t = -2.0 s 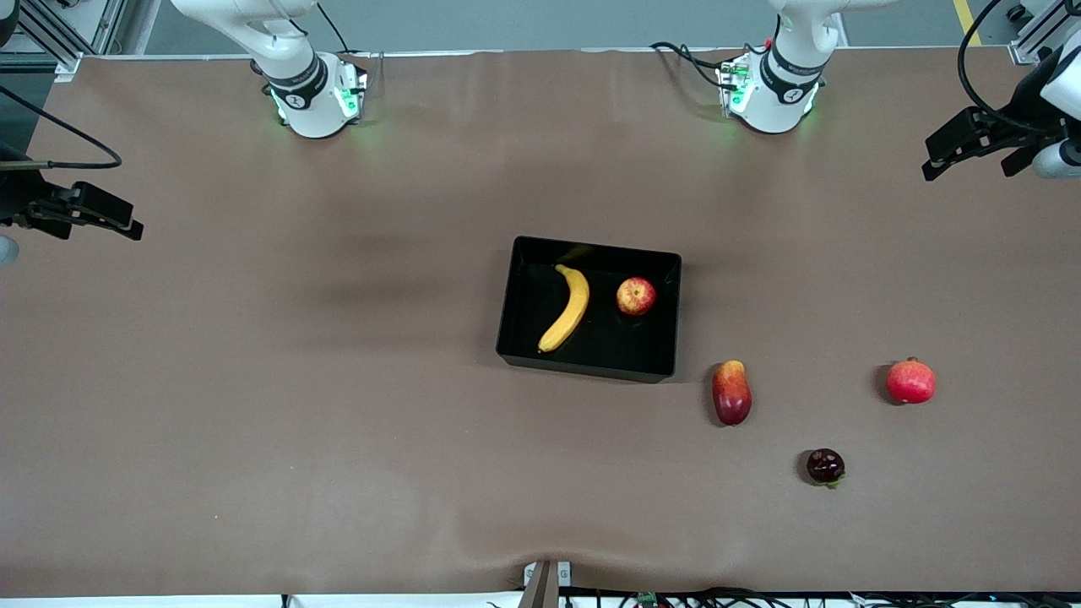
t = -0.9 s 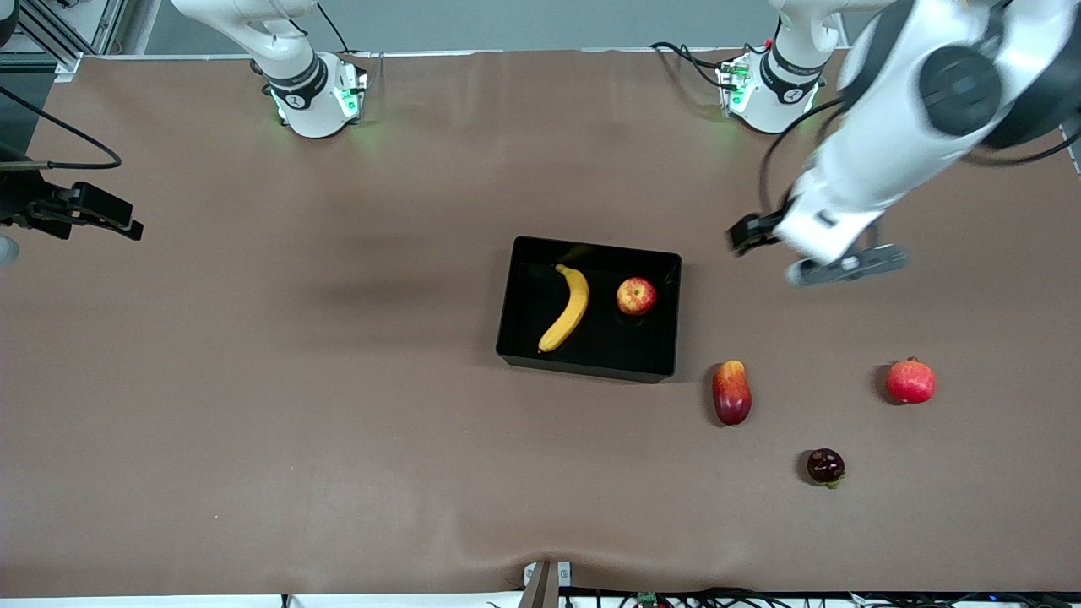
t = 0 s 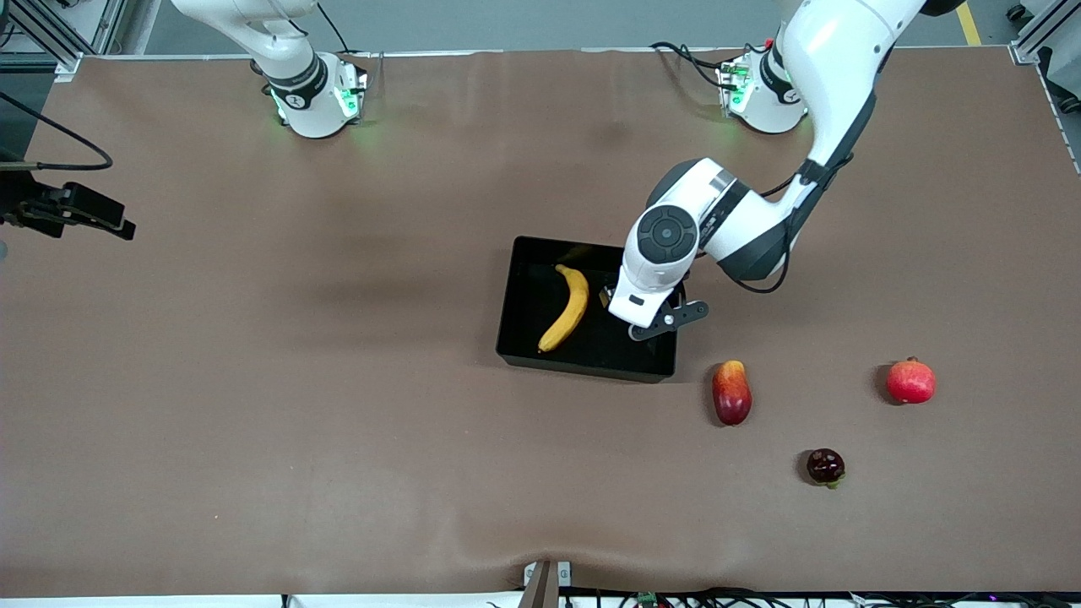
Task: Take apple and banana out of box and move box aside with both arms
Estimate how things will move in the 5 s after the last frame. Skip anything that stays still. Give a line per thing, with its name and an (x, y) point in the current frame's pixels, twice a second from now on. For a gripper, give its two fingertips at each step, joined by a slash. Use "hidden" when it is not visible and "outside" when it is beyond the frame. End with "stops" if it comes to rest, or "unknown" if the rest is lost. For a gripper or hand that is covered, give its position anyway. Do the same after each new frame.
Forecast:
red-yellow apple: hidden hidden hidden hidden hidden (861, 326) (875, 335) (865, 347) (855, 359) stops
robot's left gripper: (618, 301)/(662, 284) (612, 297)/(654, 282) (615, 300)/(654, 286) (619, 312)/(653, 299) (691, 320)/(734, 308) (828, 327)/(872, 318) (859, 335)/(897, 328) (849, 346)/(885, 340) (839, 358)/(875, 354) (838, 360)/(875, 358) (831, 368)/(877, 365)
robot's right gripper: (65, 231)/(131, 233) (54, 227)/(120, 231) (57, 228)/(121, 232) (92, 253)/(152, 257) (103, 254)/(163, 256) (148, 253)/(210, 249) (192, 241)/(250, 235) (202, 232)/(258, 227) (187, 226)/(245, 220) (253, 263)/(313, 247) (291, 314)/(348, 297)

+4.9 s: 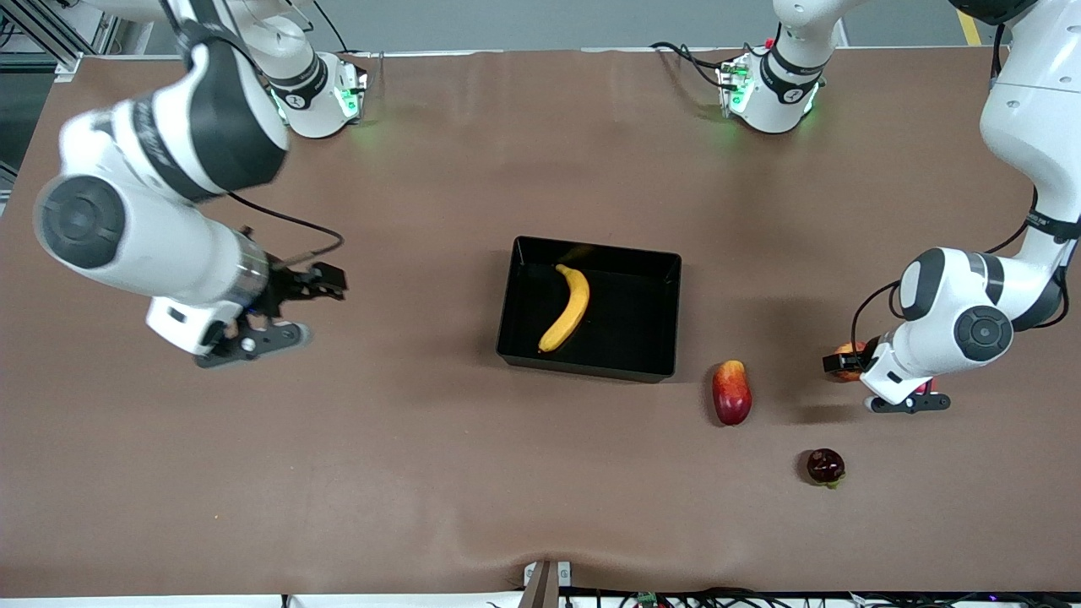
yellow banana: (569, 309) (569, 309) (569, 309) (569, 309) (569, 309) (565, 310) (560, 312) (559, 315) (575, 326) (648, 339) (781, 344)
robot's left gripper: (831, 367)/(876, 364) (813, 350)/(865, 347) (720, 325)/(771, 317) (606, 292)/(655, 291) (558, 302)/(603, 304) (542, 297)/(584, 301) (544, 301)/(577, 304) (550, 312)/(568, 313) (570, 319)/(590, 320) (642, 330)/(665, 332) (783, 338)/(805, 340)
robot's right gripper: (280, 309)/(338, 292) (350, 334)/(405, 314) (309, 350)/(363, 338) (297, 354)/(350, 344) (296, 354)/(349, 344) (296, 354)/(349, 342) (308, 346)/(360, 332) (338, 341)/(389, 323) (360, 358)/(409, 341) (392, 351)/(440, 340) (459, 320)/(507, 316)

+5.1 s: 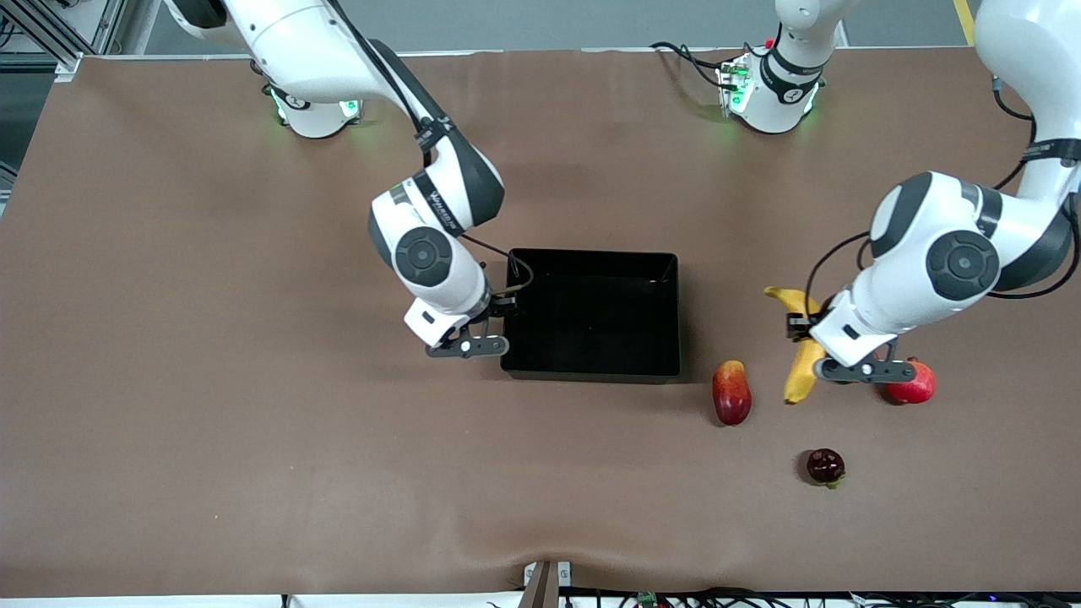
yellow banana: (802, 345) (811, 361) (799, 376) (784, 385) stops
black box: (591, 316) (591, 316) (591, 317) (588, 324) (547, 336) (459, 343) (368, 358) (283, 366) (229, 366) (219, 362) (220, 361)
robot's left gripper: (795, 338)/(817, 339) (811, 351)/(831, 351) (791, 372)/(809, 373) (779, 378)/(798, 379) (787, 387)/(817, 387) (814, 382)/(867, 381) (896, 311)/(963, 298) (943, 241)/(1020, 229) (933, 221)/(1013, 213) (942, 204)/(1016, 195) (922, 201)/(995, 194)
robot's right gripper: (464, 317)/(511, 313) (487, 309)/(532, 307) (504, 306)/(525, 307) (506, 311)/(508, 311) (465, 318)/(467, 318) (376, 318)/(378, 318) (290, 333)/(292, 333) (204, 347)/(206, 347) (154, 346)/(155, 346) (148, 355)/(152, 355) (98, 366)/(136, 362)

